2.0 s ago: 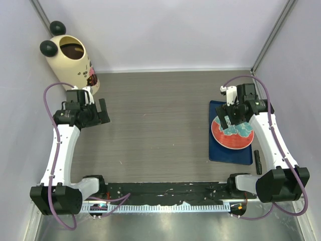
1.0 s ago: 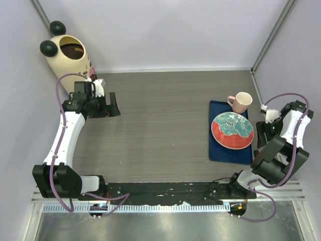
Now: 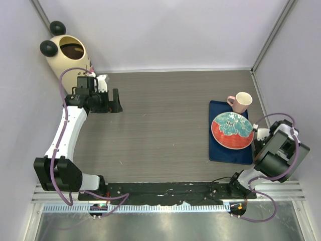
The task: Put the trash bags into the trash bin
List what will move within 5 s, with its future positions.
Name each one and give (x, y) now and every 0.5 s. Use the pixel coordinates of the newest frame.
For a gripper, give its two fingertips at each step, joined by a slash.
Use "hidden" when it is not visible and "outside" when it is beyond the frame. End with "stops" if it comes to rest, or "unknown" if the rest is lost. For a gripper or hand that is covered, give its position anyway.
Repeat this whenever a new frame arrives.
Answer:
black trash bag roll: hidden (262, 132) (221, 127) (179, 122) (169, 121) stops
robot's left gripper: (106, 110)/(122, 109) (109, 108)/(124, 108) (134, 105)/(142, 114) (160, 103)/(163, 109) (166, 105)/(167, 107) (167, 105)/(167, 105) (168, 106)/(168, 106) (169, 106)/(169, 106) (168, 107)/(169, 107) stops
robot's right gripper: (259, 164)/(260, 164) (262, 133)/(262, 133) (194, 119)/(194, 118) (170, 123)/(170, 123) (168, 120)/(168, 120) (170, 121)/(171, 119) (172, 123)/(174, 120) (171, 123)/(171, 122) (173, 124)/(173, 123) stops

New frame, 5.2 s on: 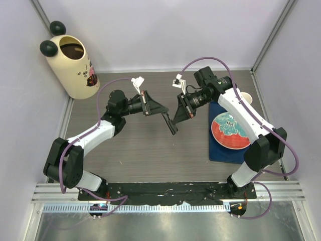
black trash bag roll: (170, 123) (169, 123) (169, 122) (165, 126) (165, 126) (165, 125) (166, 124) (172, 131) (179, 133) stops
black trash bag: hidden hidden hidden hidden hidden hidden (168, 124) (172, 131) (179, 133) (179, 133) (180, 130)
robot's left gripper: (167, 108)/(167, 108) (167, 108)/(167, 108) (166, 107)/(166, 107) (163, 112)/(163, 112) (163, 111)/(163, 111) (162, 110)/(162, 110) (158, 110)/(160, 106) (134, 108)/(141, 108) (143, 107)/(151, 112) (164, 134)/(172, 144) (174, 136)/(176, 137)
robot's right gripper: (173, 123)/(173, 123) (170, 125)/(171, 123) (171, 124)/(171, 124) (173, 123)/(173, 123) (166, 127)/(170, 122) (168, 126)/(168, 126) (166, 123)/(166, 123) (157, 108)/(157, 108) (153, 94)/(153, 94) (196, 110)/(197, 110) (203, 109)/(204, 110)

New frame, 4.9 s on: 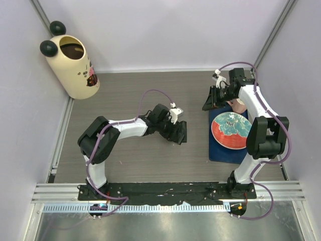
black trash bag roll: (179, 133) (185, 122) (200, 113) (199, 113) (198, 114) (199, 114) (200, 116) (199, 118) (199, 118) (199, 118) (197, 121)
black trash bag: (179, 133) (189, 108) (175, 92) (155, 123) (149, 128) (147, 127) (146, 127) (147, 127) (147, 127) (147, 128) (147, 134)
robot's left gripper: (173, 134)/(178, 139) (192, 102)/(192, 102) (151, 88)/(151, 88) (109, 125)/(109, 125) (104, 132)/(104, 132) (100, 128)/(101, 128) (129, 105)/(135, 115) (161, 111)/(160, 124) (168, 116)/(163, 126) (162, 125)/(162, 125) (152, 136)/(152, 136)
robot's right gripper: (203, 109)/(204, 110) (207, 100)/(210, 100) (210, 95)/(218, 96) (188, 113)/(196, 110) (188, 122)/(192, 114) (191, 128)/(191, 122) (188, 128)/(188, 128) (190, 131)/(190, 131) (192, 131)/(192, 131) (191, 131)/(191, 131) (188, 129)/(188, 129)

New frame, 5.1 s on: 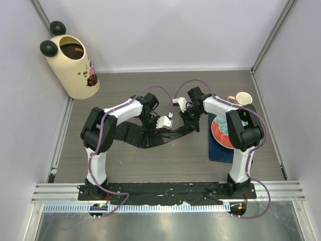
robot's left gripper: (151, 136)/(151, 136) (149, 136)/(149, 136) (142, 136)/(143, 141) (158, 121)/(160, 132) (167, 130)/(167, 131) (154, 147)/(154, 147) (155, 133)/(155, 145) (167, 121)/(169, 135) (165, 133)/(165, 133) (161, 133)/(161, 133) (162, 127)/(162, 127)
robot's right gripper: (188, 129)/(188, 129) (188, 129)/(188, 129) (189, 128)/(189, 128) (189, 128)/(189, 128) (189, 128)/(189, 128) (190, 128)/(190, 128) (189, 130)/(192, 127) (191, 131)/(197, 125) (191, 127)/(196, 118) (184, 130)/(183, 119) (180, 130)/(177, 123)

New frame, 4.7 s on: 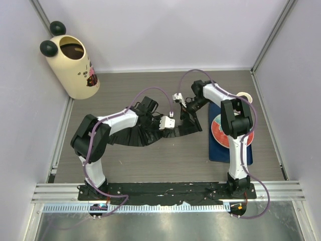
black trash bag: (148, 134) (142, 133) (141, 134) (141, 135) (141, 134) (141, 135) (138, 137) (134, 136) (133, 134) (136, 134) (136, 134)
robot's left gripper: (162, 131)/(162, 131) (162, 125)/(162, 125) (158, 132)/(158, 132) (155, 121)/(154, 135) (167, 110)/(168, 124) (169, 125)/(169, 129) (169, 130)/(169, 130) (159, 137)/(158, 137) (153, 121)/(153, 122) (131, 101)/(140, 110) (107, 138)/(117, 145)
robot's right gripper: (182, 130)/(180, 120) (177, 126)/(177, 126) (178, 126)/(178, 126) (179, 125)/(179, 125) (180, 124)/(180, 124) (179, 124)/(179, 124) (178, 122)/(178, 122) (184, 116)/(184, 116) (192, 118)/(196, 114) (176, 111)/(183, 102) (148, 134)/(151, 127)

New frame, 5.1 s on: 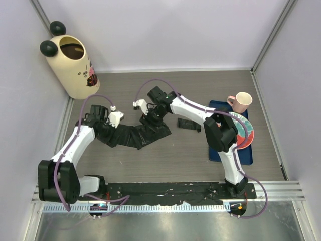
black trash bag: (136, 134) (136, 134) (146, 131) (155, 127) (160, 126) (162, 126) (164, 124) (165, 124) (163, 123) (160, 123) (158, 123)
robot's left gripper: (106, 138)/(116, 144) (108, 139)/(110, 140) (100, 134)/(100, 134) (120, 116)/(120, 116) (141, 115)/(141, 115) (145, 111)/(145, 111) (135, 109)/(135, 109) (136, 101)/(143, 111) (141, 103)/(141, 103) (138, 96)/(138, 96) (142, 100)/(142, 100)
robot's right gripper: (149, 135)/(152, 128) (156, 140)/(159, 133) (175, 139)/(178, 133) (175, 129)/(182, 117) (157, 116)/(158, 98) (143, 113)/(142, 109) (156, 116)/(156, 116) (155, 118)/(155, 118) (152, 112)/(152, 112) (157, 119)/(158, 104) (145, 108)/(147, 94)

